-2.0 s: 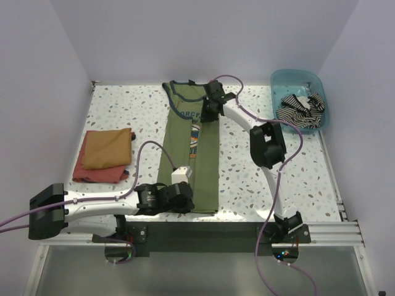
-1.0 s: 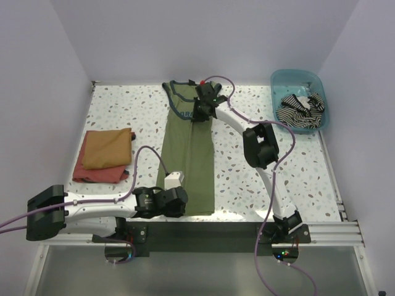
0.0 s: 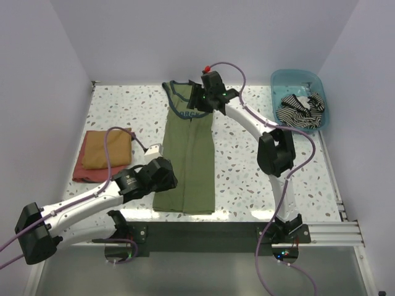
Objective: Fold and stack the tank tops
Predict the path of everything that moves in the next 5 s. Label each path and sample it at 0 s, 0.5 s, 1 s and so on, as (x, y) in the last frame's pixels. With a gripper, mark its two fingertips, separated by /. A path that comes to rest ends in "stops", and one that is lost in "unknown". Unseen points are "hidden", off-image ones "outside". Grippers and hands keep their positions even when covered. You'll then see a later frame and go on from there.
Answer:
olive green tank top: (188, 149) (188, 149) (188, 149) (189, 150) (191, 152) (192, 154) (192, 153) (192, 138) (191, 131) stops
robot's left gripper: (165, 183)/(176, 181) (153, 195)/(165, 192) (153, 206)/(164, 203) (152, 209)/(161, 206) (161, 208)/(161, 208) (168, 221)/(168, 221) (175, 199)/(175, 199) (172, 157)/(172, 157) (166, 134)/(174, 130) (172, 122)/(177, 120) (168, 130)/(171, 128)
robot's right gripper: (188, 107)/(198, 109) (207, 171)/(216, 171) (213, 206)/(222, 206) (209, 210)/(218, 211) (211, 212)/(212, 212) (223, 220)/(223, 220) (219, 200)/(219, 200) (211, 158)/(211, 158) (208, 126)/(214, 127) (207, 129)/(213, 130) (190, 137)/(198, 137)

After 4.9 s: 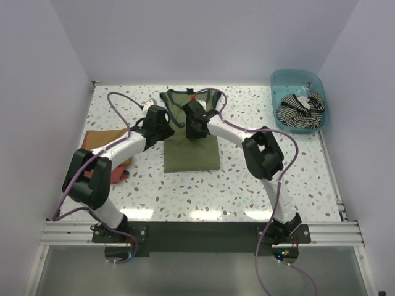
olive green tank top: (191, 131) (192, 144) (192, 173) (192, 178) stops
robot's left gripper: (170, 132)/(172, 130) (163, 128)/(166, 126) (157, 140)/(161, 138) (181, 133)/(184, 132) (204, 132)/(206, 131) (205, 131)/(207, 131) (207, 129)/(208, 129) (204, 127)/(206, 127) (202, 126)/(204, 125) (202, 123)/(203, 122) (200, 129)/(200, 129)
robot's right gripper: (190, 136)/(197, 136) (191, 151)/(200, 149) (189, 188)/(199, 185) (208, 149)/(222, 150) (221, 126)/(227, 128) (220, 123)/(221, 123) (215, 126)/(215, 126) (205, 121)/(205, 121) (205, 119)/(206, 119) (220, 118)/(221, 119) (214, 127)/(214, 127)

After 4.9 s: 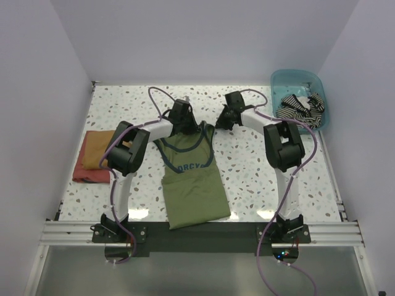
robot's left gripper: (200, 130)/(200, 130) (201, 128)/(201, 128) (201, 123)/(201, 123) (197, 122)/(197, 122) (195, 123)/(195, 123) stops
robot's right gripper: (216, 127)/(216, 127) (207, 130)/(207, 130) (205, 129)/(205, 129) (205, 123)/(209, 125) (206, 126)/(212, 126) (205, 130)/(211, 128) (203, 124)/(206, 123) (207, 133)/(213, 131) (206, 130)/(212, 128) (205, 125)/(205, 125) (197, 130)/(197, 130)

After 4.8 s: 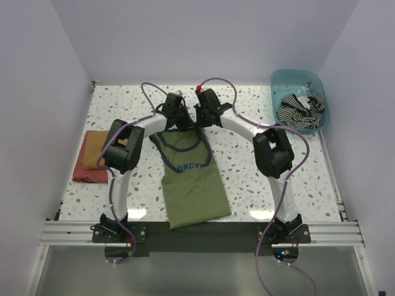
olive green tank top: (192, 176) (193, 171) (195, 167) (198, 162) stops
robot's left gripper: (194, 124)/(194, 124) (185, 120)/(186, 120) (173, 116)/(175, 115) (163, 122)/(167, 120) (167, 123)/(170, 120) (157, 116)/(157, 116) (164, 119)/(165, 118) (170, 118)/(171, 118) (175, 119)/(176, 119) (178, 116)/(179, 115) (178, 116)/(179, 116)
robot's right gripper: (199, 125)/(199, 125) (197, 133)/(197, 133) (212, 123)/(213, 123) (210, 121)/(216, 123) (202, 121)/(206, 121) (171, 120)/(175, 120) (179, 113)/(180, 113) (181, 116)/(182, 116) (182, 117)/(183, 118) (184, 112)/(186, 113) (187, 111)/(191, 112)

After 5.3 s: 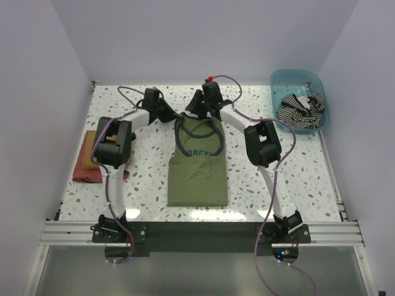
olive green tank top: (198, 162) (198, 162) (198, 160) (199, 158) (199, 157) (200, 156) (201, 155) (203, 153) stops
robot's left gripper: (178, 116)/(179, 116) (178, 116)/(179, 116) (178, 115)/(179, 114) (176, 117)/(177, 116) (178, 132)/(179, 131) (186, 169)/(186, 168) (187, 167)/(187, 167) (190, 168)/(190, 168) (191, 166)/(192, 166) (187, 154)/(194, 151) (168, 179)/(178, 176)
robot's right gripper: (186, 110)/(191, 112) (180, 119)/(184, 121) (182, 114)/(182, 114) (186, 110)/(186, 110) (192, 110)/(192, 110) (193, 110)/(193, 110) (198, 111)/(198, 111) (196, 108)/(196, 108) (199, 102)/(203, 104) (217, 97)/(222, 99) (225, 178)/(233, 179)

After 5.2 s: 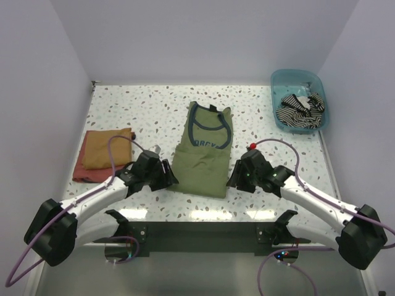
olive green tank top: (204, 152) (204, 152) (204, 152) (202, 155) (202, 164) (206, 154) (211, 142) (212, 140) (213, 141) (214, 146) (215, 149)
robot's left gripper: (167, 186)/(178, 182) (164, 191)/(174, 187) (167, 189)/(175, 185) (172, 188)/(172, 187) (167, 202)/(167, 202) (174, 175)/(174, 175) (200, 115)/(201, 115) (186, 113)/(194, 109) (170, 149)/(177, 144) (167, 157)/(177, 150) (179, 154)/(192, 149)
robot's right gripper: (227, 185)/(236, 188) (221, 191)/(230, 194) (218, 195)/(226, 198) (224, 198)/(224, 198) (219, 214)/(219, 214) (221, 181)/(221, 181) (240, 134)/(241, 134) (233, 117)/(245, 120) (228, 160)/(230, 159) (220, 173)/(221, 172) (235, 162)/(240, 163)

